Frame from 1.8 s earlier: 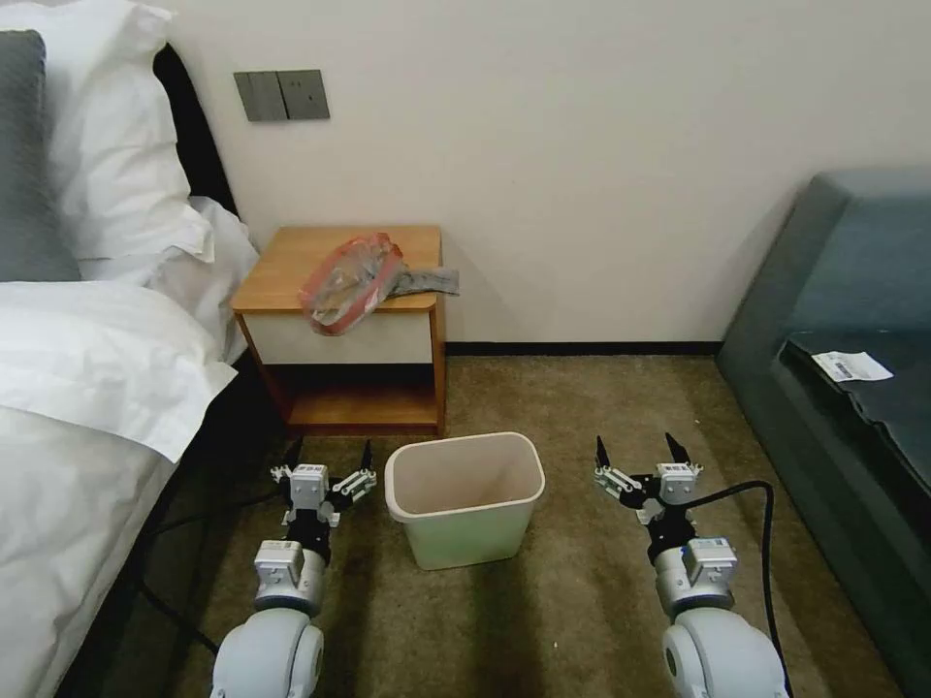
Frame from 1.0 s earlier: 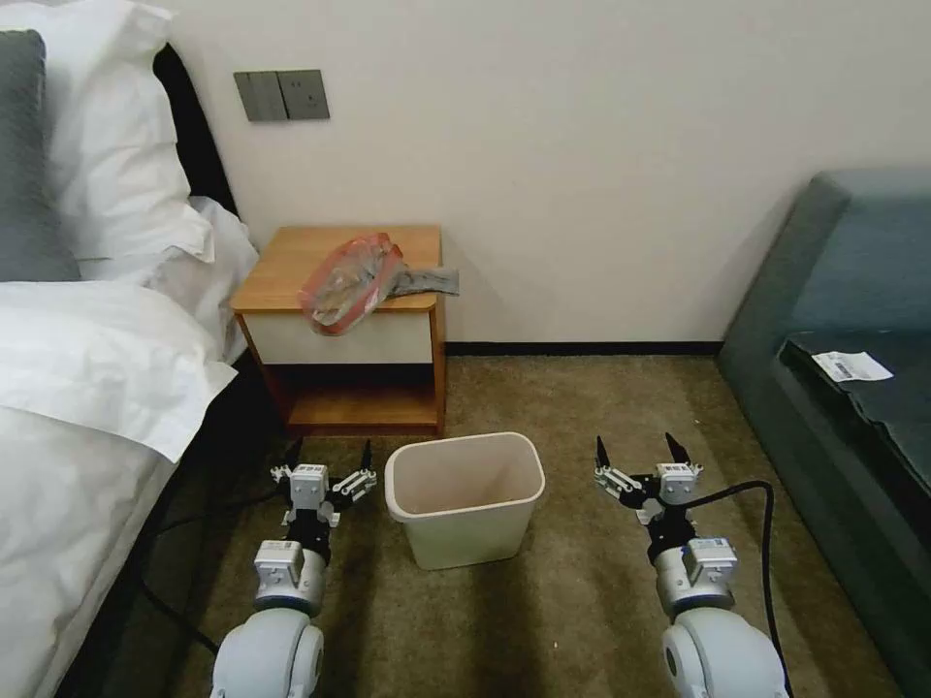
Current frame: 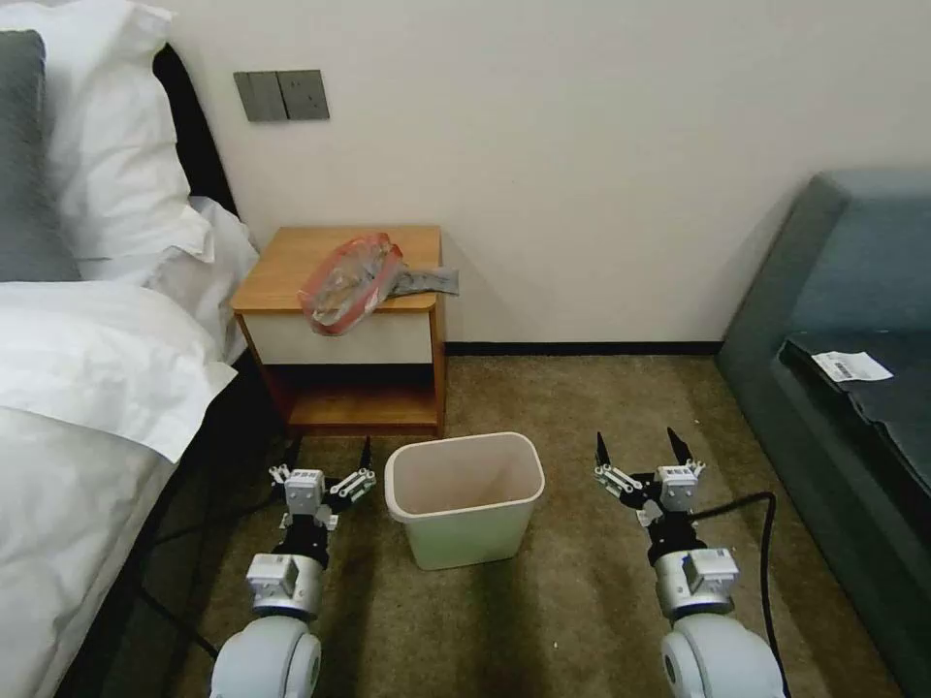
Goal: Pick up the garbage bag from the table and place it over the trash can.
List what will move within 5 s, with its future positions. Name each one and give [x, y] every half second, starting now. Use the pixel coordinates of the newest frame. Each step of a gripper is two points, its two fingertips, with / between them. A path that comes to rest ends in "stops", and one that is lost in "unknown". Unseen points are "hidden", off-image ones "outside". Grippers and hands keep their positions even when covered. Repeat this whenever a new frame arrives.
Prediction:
robot's left gripper: [302, 436]/[368, 438] [297, 429]/[364, 431] [292, 411]/[361, 413] [292, 406]/[359, 408] [301, 407]/[367, 410] [302, 418]/[367, 419] [305, 418]/[370, 419] [305, 422]/[370, 421] [310, 428]/[375, 428] stops
robot's right gripper: [670, 433]/[602, 436] [673, 422]/[599, 428] [624, 376]/[560, 390] [547, 321]/[493, 351] [503, 291]/[463, 331] [482, 267]/[454, 309] [470, 256]/[448, 301] [462, 254]/[442, 298] [459, 257]/[444, 295] [448, 270]/[443, 282] [448, 282]/[448, 282]

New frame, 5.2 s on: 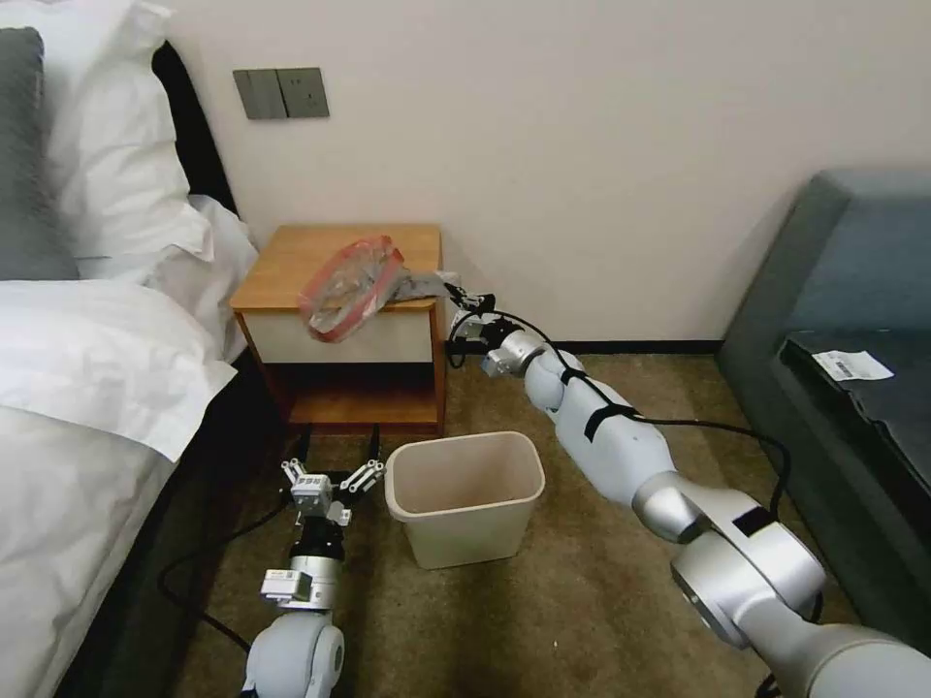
translucent garbage bag with red rim: [367, 288] [362, 308] [373, 341] [401, 426] [399, 427] [371, 430] [353, 433] [384, 468] [395, 478] stops
robot's left gripper: [310, 425]/[375, 425] [296, 409]/[364, 408] [284, 413]/[353, 409] [286, 411]/[355, 407] [284, 409]/[353, 405] [287, 408]/[356, 403] [284, 395]/[353, 391] [290, 392]/[359, 389] [290, 400]/[359, 398] stops
robot's right gripper: [447, 284]/[447, 284] [440, 329]/[440, 329] [446, 343]/[446, 343] [452, 417]/[452, 417] [450, 448]/[450, 448] [432, 419]/[432, 419] [403, 421]/[403, 421] [451, 451]/[451, 451] [492, 461]/[492, 461] [492, 469]/[492, 469] [490, 454]/[482, 467]

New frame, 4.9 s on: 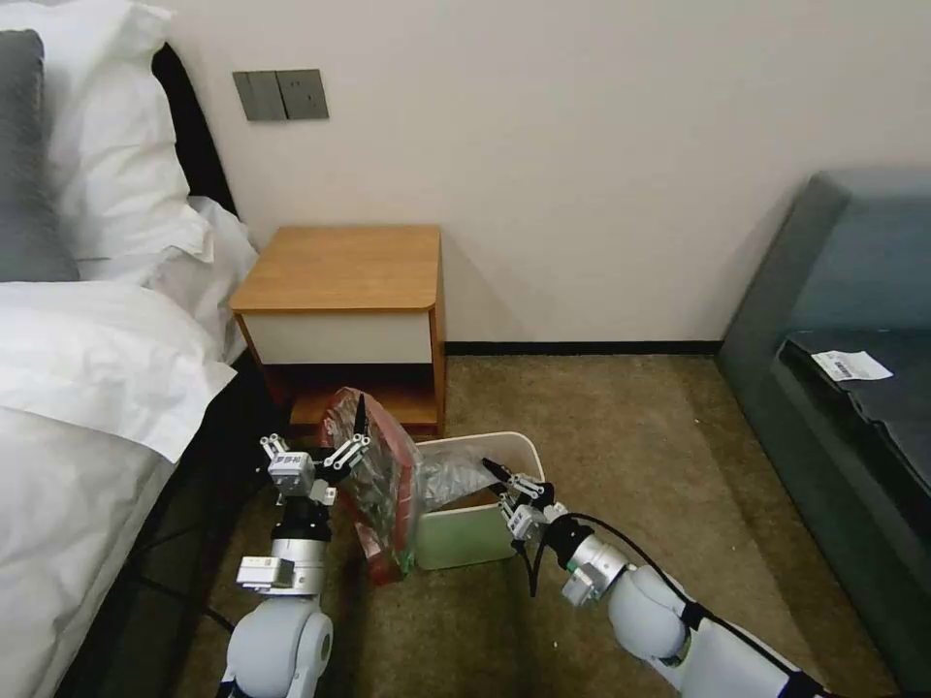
robot's left gripper: [291, 398]/[361, 396] [296, 419]/[363, 419] [321, 438]/[381, 438] [329, 439]/[384, 433] [331, 443]/[386, 436] [346, 451]/[402, 445] [355, 465]/[407, 460] [370, 462]/[415, 454] [369, 472]/[413, 463] [369, 483]/[412, 473] [371, 485]/[410, 476]
robot's right gripper: [487, 462]/[483, 469] [504, 444]/[484, 483] [511, 434]/[486, 495] [532, 418]/[506, 476] [538, 429]/[518, 491] [523, 414]/[494, 474] [519, 411]/[486, 472] [510, 420]/[473, 486] [509, 426]/[471, 493] [507, 431]/[469, 499] [506, 433]/[468, 502]

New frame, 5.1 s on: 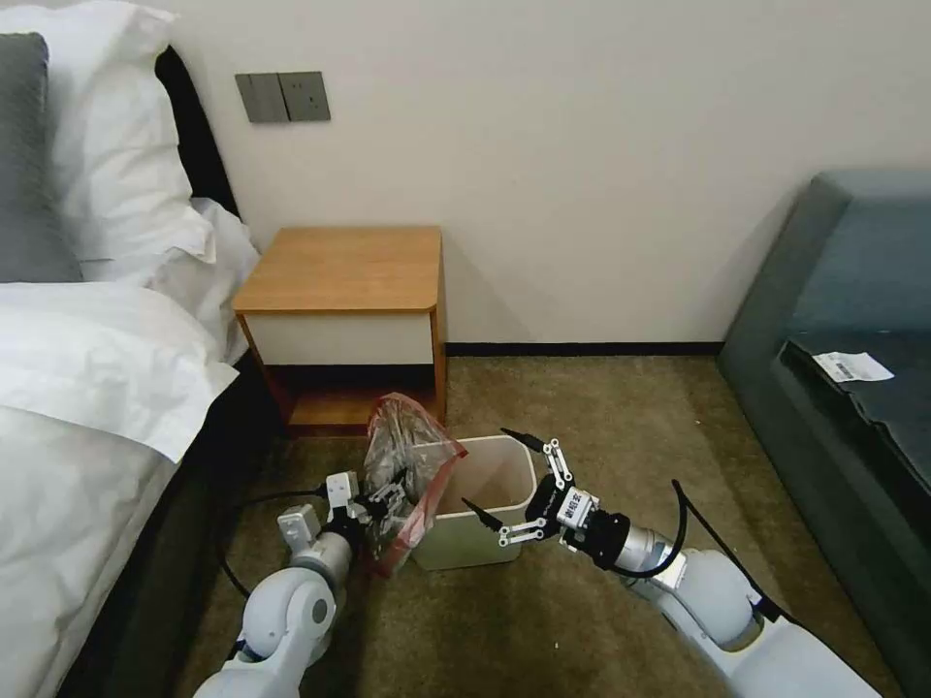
translucent garbage bag with red rim: [410, 481] [410, 487] [410, 488] [409, 488] [410, 487] [412, 486] [412, 485] [413, 482] [414, 479] [419, 476] [431, 477]
pale plastic trash can: [458, 502] [461, 503] [463, 497] [464, 490] [466, 486] [467, 486] [466, 486] [464, 483] [462, 479] stops
robot's left gripper: [374, 486]/[408, 478] [389, 491]/[403, 488] [385, 473]/[391, 471] [380, 460]/[386, 459] [378, 459]/[385, 458] [380, 461]/[387, 460] [379, 458]/[386, 458] [378, 456]/[385, 455] [373, 454]/[380, 453] stops
robot's right gripper: [506, 431]/[468, 500] [508, 431]/[469, 500] [508, 416]/[465, 480] [480, 388]/[429, 443] [456, 397]/[411, 449] [447, 397]/[408, 441] [432, 410]/[419, 425] [428, 418]/[428, 418] [443, 412]/[443, 412] [473, 402]/[473, 402] [508, 401]/[508, 402]

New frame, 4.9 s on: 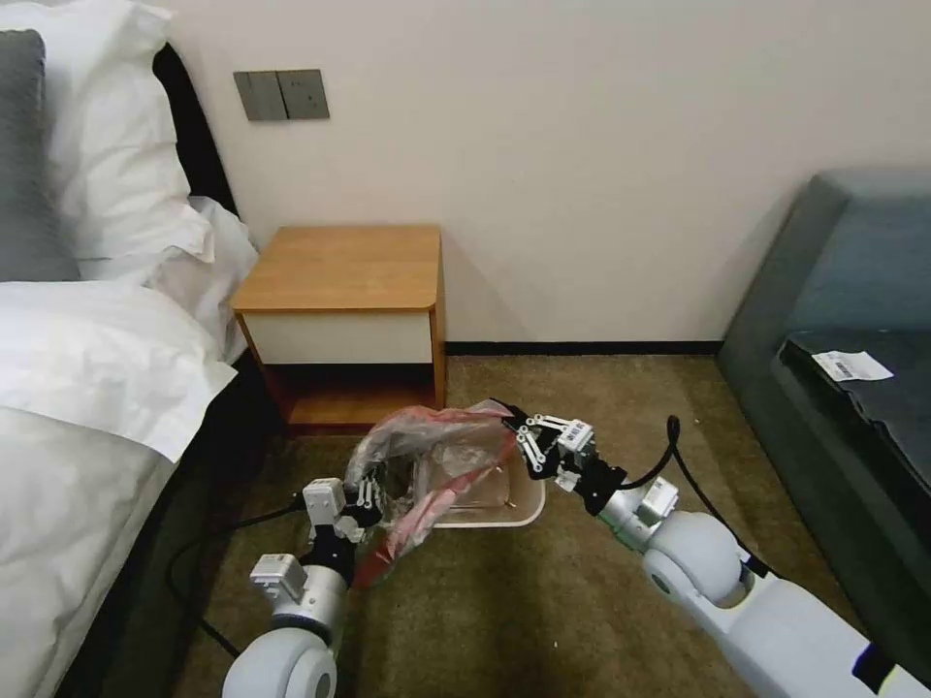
translucent garbage bag with red rim: [428, 477] [441, 477] [447, 464] [453, 454] [447, 442] [430, 403] [422, 393] [422, 399] [423, 396] [420, 391] [422, 386]
pale plastic trash can: [457, 476] [457, 478] [451, 459] [453, 454] [447, 442] [432, 409] [424, 399] [424, 403] [426, 400] stops
robot's left gripper: [368, 451]/[375, 450] [366, 450]/[373, 449] [361, 427]/[368, 425] [361, 416]/[368, 414] [352, 406]/[358, 404] [342, 388]/[348, 386] [345, 397]/[351, 394] [344, 392]/[349, 390] [343, 385]/[349, 383] stops
robot's right gripper: [496, 401]/[496, 401] [526, 401]/[526, 401] [540, 392]/[539, 392] [550, 383]/[550, 383] [541, 403]/[541, 403] [535, 394]/[530, 398] [561, 364]/[527, 385] [531, 370]/[482, 367] [497, 396]/[452, 382] [492, 382]/[458, 372] [483, 369]/[474, 367]

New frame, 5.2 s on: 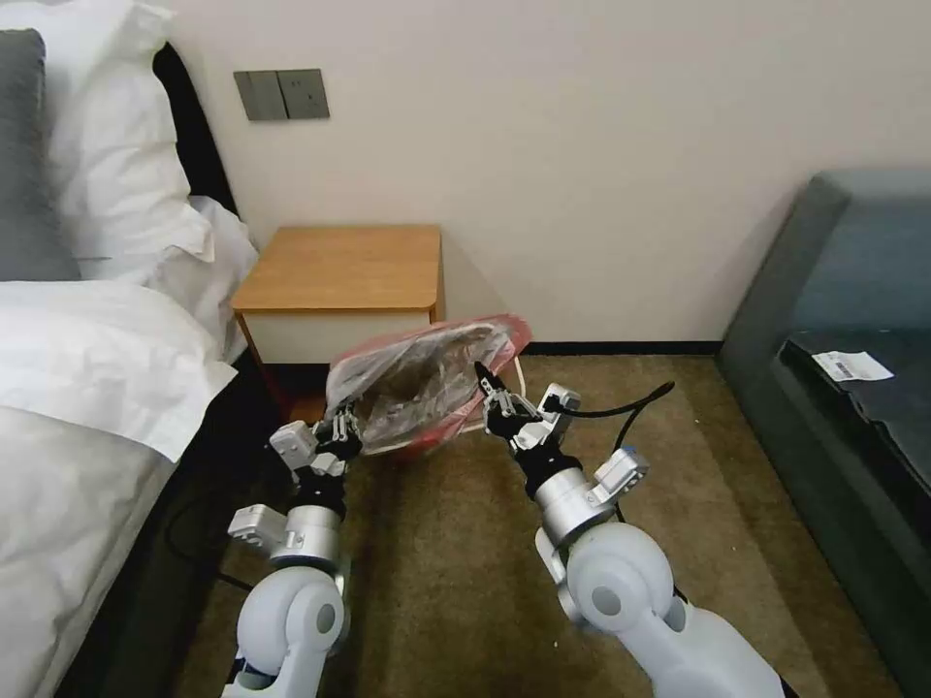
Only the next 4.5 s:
translucent garbage bag with red rim: [423, 384] [421, 383] [419, 375] [420, 375] [427, 382] [433, 389] [439, 391] [445, 396] [450, 399] [452, 397]
pale plastic trash can: [426, 393] [421, 389] [416, 381] [417, 380] [423, 384] [430, 388] [439, 391] [446, 398] [452, 400] [454, 397]
robot's left gripper: [340, 385]/[346, 383] [336, 387]/[342, 384] [329, 380]/[335, 377] [325, 382]/[331, 379] [339, 400]/[344, 397] [341, 401]/[346, 397] [345, 402]/[351, 396] [355, 414]/[360, 409] [353, 408]/[358, 401] [347, 408]/[353, 402]
robot's right gripper: [480, 366]/[480, 366] [486, 364]/[486, 364] [500, 367]/[500, 367] [518, 366]/[518, 366] [532, 365]/[532, 365] [543, 374]/[543, 374] [552, 377]/[552, 377] [551, 382]/[550, 382] stops

